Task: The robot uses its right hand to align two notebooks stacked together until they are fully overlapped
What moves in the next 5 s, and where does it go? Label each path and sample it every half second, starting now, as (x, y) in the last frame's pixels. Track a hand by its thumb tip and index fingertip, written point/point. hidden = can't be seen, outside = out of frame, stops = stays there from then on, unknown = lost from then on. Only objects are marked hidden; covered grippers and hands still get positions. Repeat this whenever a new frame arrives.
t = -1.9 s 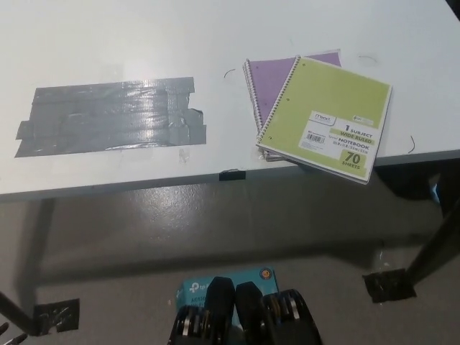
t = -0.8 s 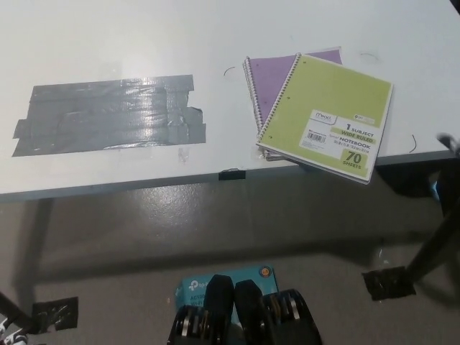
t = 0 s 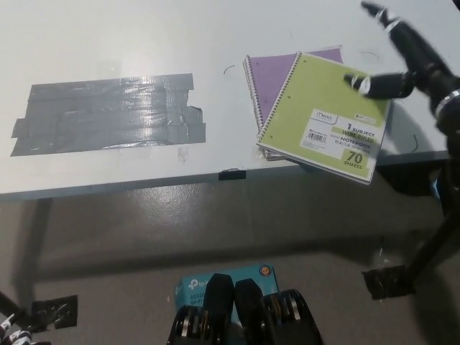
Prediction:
green spiral notebook: (328, 115) (328, 115) (328, 115) (328, 115) (328, 115) (323, 112) (322, 106) (328, 106) (325, 108) (329, 109) (325, 111)
right robot hand: (345, 78)/(362, 4) (324, 123)/(339, 45) (333, 136)/(354, 68) (328, 143)/(353, 79) (325, 143)/(340, 75) (333, 147)/(332, 88) (326, 142)/(321, 103) (334, 142)/(341, 111) (333, 143)/(333, 118) (339, 144)/(337, 120) (339, 146)/(333, 122)
left robot hand: (22, 311)/(45, 327) (33, 304)/(57, 313) (41, 298)/(61, 311) (49, 293)/(65, 309) (52, 288)/(67, 308) (56, 281)/(71, 297) (62, 278)/(75, 293) (68, 280)/(85, 295) (60, 276)/(76, 285) (55, 275)/(82, 284) (58, 276)/(88, 286)

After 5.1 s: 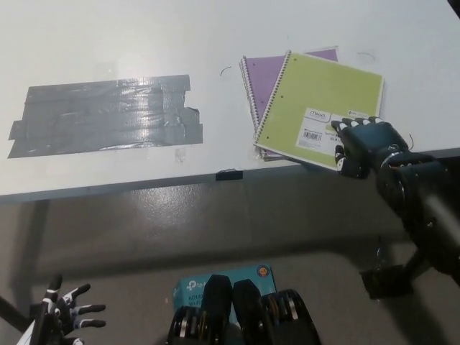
green spiral notebook: (323, 111) (318, 114) (321, 114) (317, 113) (317, 111) (323, 110) (322, 108) (314, 105) (311, 105) (312, 105) (319, 106)
right robot hand: (339, 147)/(332, 123) (340, 149)/(328, 125) (350, 149)/(334, 125) (348, 147)/(330, 123) (351, 144)/(332, 120) (358, 141)/(340, 115) (347, 139)/(327, 113) (328, 141)/(307, 115) (332, 143)/(313, 118) (333, 143)/(313, 118) (343, 120)/(320, 84)
left robot hand: (58, 276)/(89, 286) (63, 276)/(92, 285) (68, 275)/(97, 285) (72, 277)/(102, 287) (77, 278)/(107, 289) (82, 278)/(112, 289) (86, 276)/(115, 288) (88, 276)/(117, 288) (92, 275)/(122, 288) (96, 272)/(126, 285) (96, 273)/(128, 289)

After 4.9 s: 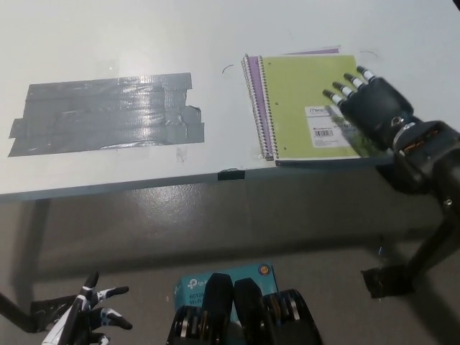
green spiral notebook: (319, 106) (319, 106) (319, 106) (318, 102) (318, 100) (322, 99) (327, 100) (328, 104) (327, 105) (318, 105) (307, 105)
right robot hand: (345, 122)/(324, 92) (333, 111)/(302, 53) (314, 146)/(307, 81) (311, 141)/(342, 93) (311, 139)/(335, 100) (319, 139)/(329, 110) (326, 140)/(327, 117) (329, 145)/(329, 122) (328, 147)/(327, 124) (320, 147)/(319, 124) (310, 148)/(308, 125)
left robot hand: (96, 273)/(128, 289) (97, 274)/(127, 288) (101, 277)/(132, 291) (104, 279)/(135, 294) (108, 278)/(138, 292) (110, 276)/(139, 288) (113, 274)/(141, 286) (116, 271)/(146, 283) (119, 269)/(148, 282) (124, 268)/(153, 280) (127, 267)/(154, 278)

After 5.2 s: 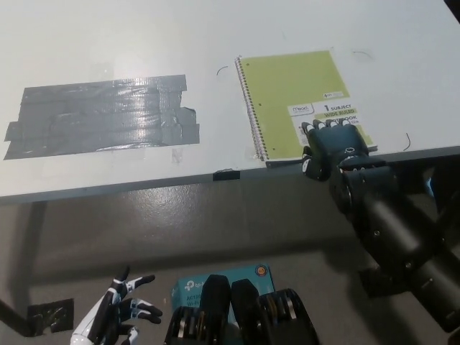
green spiral notebook: (303, 105) (297, 104) (290, 102) (289, 102) (293, 101) (297, 100) (300, 100) stops
right robot hand: (307, 149)/(304, 125) (301, 148)/(298, 124) (292, 146)/(291, 123) (290, 146)/(290, 123) (293, 144)/(294, 121) (298, 143)/(298, 120) (300, 143)/(301, 120) (303, 143)/(304, 120) (304, 142)/(304, 119) (302, 143)/(303, 119) (299, 144)/(301, 118)
left robot hand: (128, 267)/(155, 277) (129, 268)/(156, 280) (129, 274)/(158, 287) (126, 278)/(154, 290) (125, 278)/(154, 289) (124, 277)/(152, 288) (119, 279)/(148, 289) (116, 283)/(145, 292) (116, 283)/(144, 292) (115, 287)/(144, 296) (110, 295)/(142, 306)

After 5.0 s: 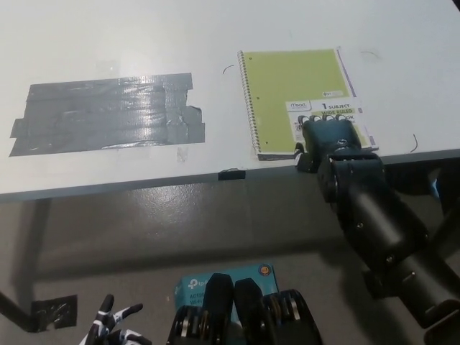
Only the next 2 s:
right robot hand: (299, 144)/(301, 118) (297, 144)/(312, 83) (297, 105)/(316, 36) outside outside
left robot hand: (110, 295)/(142, 306) (101, 298)/(131, 306) (93, 306)/(124, 313) (87, 312)/(119, 319) (73, 315)/(104, 320)

